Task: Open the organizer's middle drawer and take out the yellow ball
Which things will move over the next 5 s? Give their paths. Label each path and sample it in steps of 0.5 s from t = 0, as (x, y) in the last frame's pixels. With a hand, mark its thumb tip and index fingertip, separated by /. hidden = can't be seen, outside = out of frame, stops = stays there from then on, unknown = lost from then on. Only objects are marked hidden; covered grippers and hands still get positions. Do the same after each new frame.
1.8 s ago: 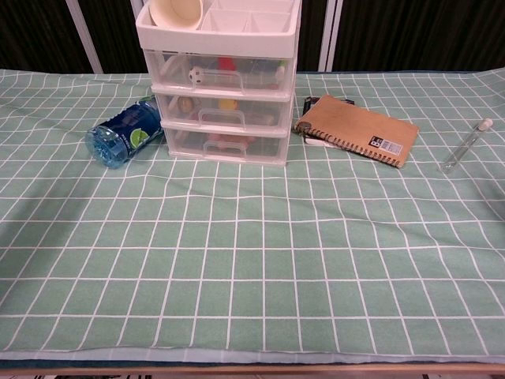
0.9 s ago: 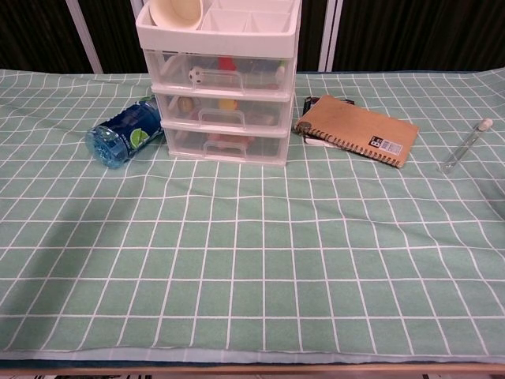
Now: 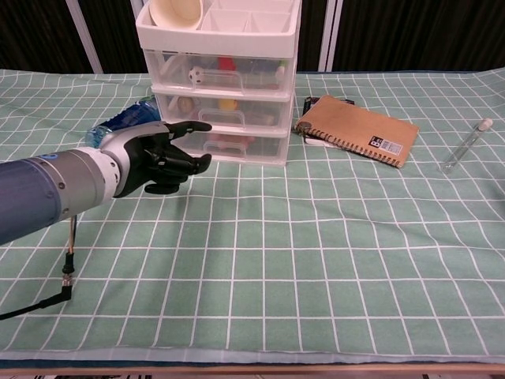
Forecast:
yellow chick-faced ball: (228, 103) (228, 103) (228, 103) (230, 103) (231, 105) (230, 108) (229, 111) (229, 111) (229, 111) (226, 117) (221, 130)
clear plastic middle drawer: (224, 107) (224, 107) (224, 107) (226, 107) (228, 110) (229, 113) (228, 116) (228, 116) (228, 116) (226, 122) (220, 131)
left robot hand: (208, 157)/(210, 127) (232, 155)/(232, 131) (238, 144)/(239, 124) (241, 144)/(244, 127) (242, 147)/(247, 131) (240, 152)/(248, 138) (228, 158)/(240, 140) (214, 147)/(232, 118) (209, 138)/(227, 108) (206, 138)/(221, 125) (196, 150)/(213, 141)

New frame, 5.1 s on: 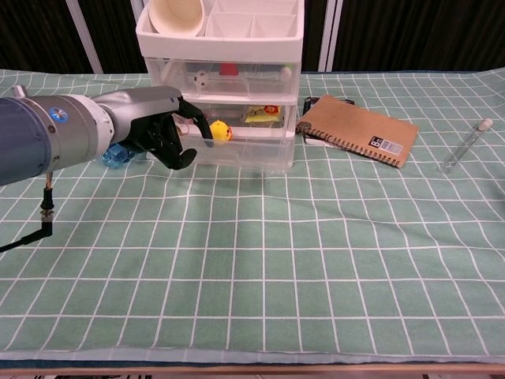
yellow chick-faced ball: (220, 133) (215, 143) (214, 148) (214, 148) (214, 148) (214, 148) (213, 149) (211, 151) (211, 152) (219, 126) (185, 116)
clear plastic middle drawer: (219, 133) (215, 141) (212, 145) stops
left robot hand: (193, 152)/(211, 144) (184, 160)/(202, 156) (178, 169)/(196, 153) (191, 159)/(219, 121) (191, 129)/(224, 106) (204, 152)/(230, 140) (199, 153)/(227, 140) (199, 159)/(223, 147) (198, 158)/(220, 147) (207, 131)/(228, 120) (172, 124)/(197, 109)

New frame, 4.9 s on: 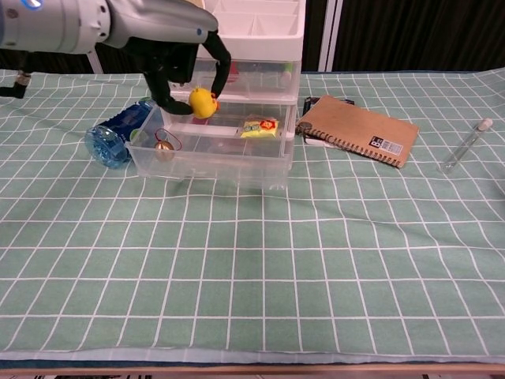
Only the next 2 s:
yellow chick-faced ball: (203, 103) (114, 170) (123, 224) (120, 245) (118, 248)
left robot hand: (190, 111)/(214, 96) (99, 178)/(129, 162) (109, 231)/(136, 215) (103, 254)/(132, 231) (81, 212)/(124, 159)

